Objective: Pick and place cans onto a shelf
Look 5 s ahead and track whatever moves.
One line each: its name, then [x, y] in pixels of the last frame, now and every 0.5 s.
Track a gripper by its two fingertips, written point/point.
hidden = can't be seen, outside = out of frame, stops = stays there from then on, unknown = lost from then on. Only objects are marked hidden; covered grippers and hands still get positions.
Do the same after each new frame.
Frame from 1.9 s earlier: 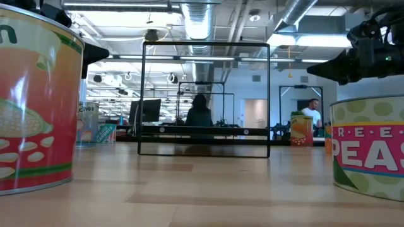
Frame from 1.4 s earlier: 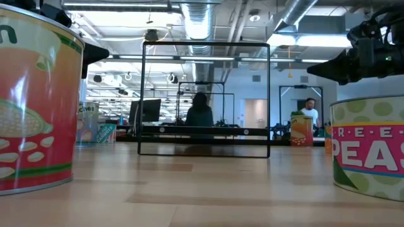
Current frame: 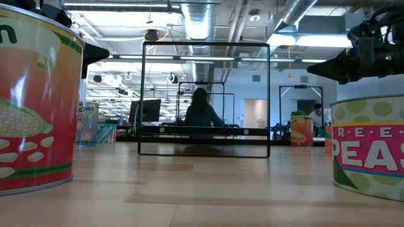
short orange can: [340, 141] [340, 141] [340, 141] [340, 141] [340, 141] [315, 129] [261, 114] [225, 113] [225, 119] stops
robot's right gripper: [308, 69]/[308, 69] [312, 53]/[312, 53] [308, 82]/[308, 82] [319, 105]/[321, 106] [332, 128]/[340, 126] [318, 122]/[319, 122] [248, 89]/[248, 89] [227, 111]/[227, 111] stops

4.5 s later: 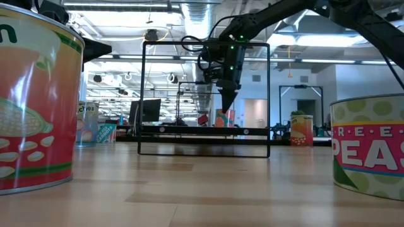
robot's left gripper: [111, 52]/[111, 52] [111, 52]/[111, 52] [111, 52]/[111, 52] [111, 53]/[111, 53] [111, 58]/[111, 58] [110, 56]/[110, 56] [119, 64]/[119, 64] [109, 68]/[109, 67] [79, 87]/[79, 86] [87, 99]/[86, 102] [84, 105]/[84, 106]
robot's right gripper: [226, 113]/[226, 112] [225, 112]/[225, 112] [224, 112]/[225, 111] [230, 83]/[230, 82] [237, 79]/[237, 79] [258, 72]/[258, 73] [271, 82]/[271, 82] [276, 76]/[276, 77] [277, 77]/[276, 77] [276, 77]/[276, 77] [275, 72]/[275, 72]

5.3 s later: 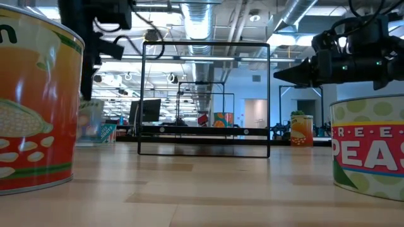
blue peaches can: [87, 120] [142, 109] [198, 97] [220, 109] [227, 113] stops
robot's left gripper: [89, 98]/[89, 98] [144, 62]/[144, 62] [202, 75]/[202, 75] [221, 93]/[221, 93] [226, 91]/[226, 91] [223, 93]/[224, 93] [224, 75]/[224, 75] [205, 71]/[205, 71] [167, 59]/[167, 59] [163, 60]/[163, 60] [162, 66]/[162, 66]
robot's right gripper: [275, 74]/[275, 74] [276, 74]/[275, 75] [276, 75]/[275, 75] [276, 76]/[276, 76] [276, 76]/[275, 76] [276, 76]/[275, 76] [277, 83]/[276, 83] [278, 87]/[278, 87] [253, 95]/[253, 95] [235, 111]/[235, 111] [240, 107]/[240, 107]

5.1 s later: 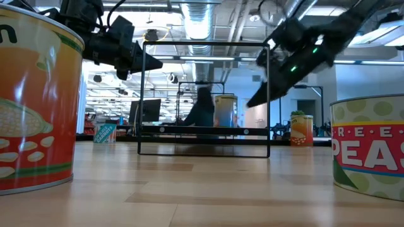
red and yellow corn can: [302, 131] [302, 131] [302, 131] [305, 131] [304, 126] [284, 124] [270, 127] [265, 129] [265, 129] [264, 129] [247, 104]
robot's right gripper: [251, 103]/[251, 103] [298, 104]/[303, 103] [299, 114]/[306, 111] [305, 123]/[308, 120] [307, 110]/[307, 110] [290, 104]/[290, 104] [267, 109]/[266, 108] [276, 93]/[270, 93] [275, 111]/[269, 111] [272, 108]/[271, 108] [250, 76]/[250, 76]

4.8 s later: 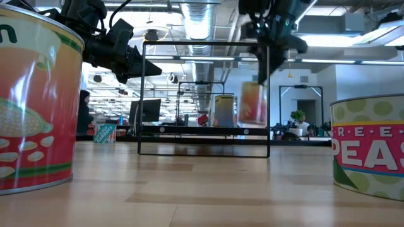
red and yellow corn can: [254, 103] [232, 105] [229, 105] [230, 105] [225, 109] [229, 110] stops
robot's right gripper: [260, 82]/[260, 82] [245, 85]/[245, 85] [240, 86]/[240, 85] [241, 87]/[241, 87] [238, 95]/[238, 94] [238, 87]/[237, 87] [238, 89]/[235, 88] [238, 74]/[236, 74] [260, 66]/[260, 66] [294, 43]/[294, 43] [303, 37]/[301, 38]

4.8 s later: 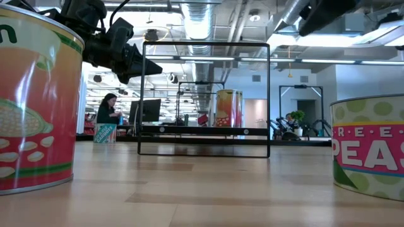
green peas can: [381, 148] [381, 148] [381, 148] [381, 148] [381, 148] [381, 148] [381, 148] [367, 146] [345, 124] [383, 141] [398, 140]
robot's right gripper: [302, 33]/[302, 33] [321, 59]/[312, 64] [323, 79]/[301, 87] [332, 83]/[317, 87] [327, 89]/[317, 90] outside/[364, 78] outside/[395, 102] outside [352, 70]/[351, 70] [351, 81]/[351, 81] [348, 53]/[340, 61]

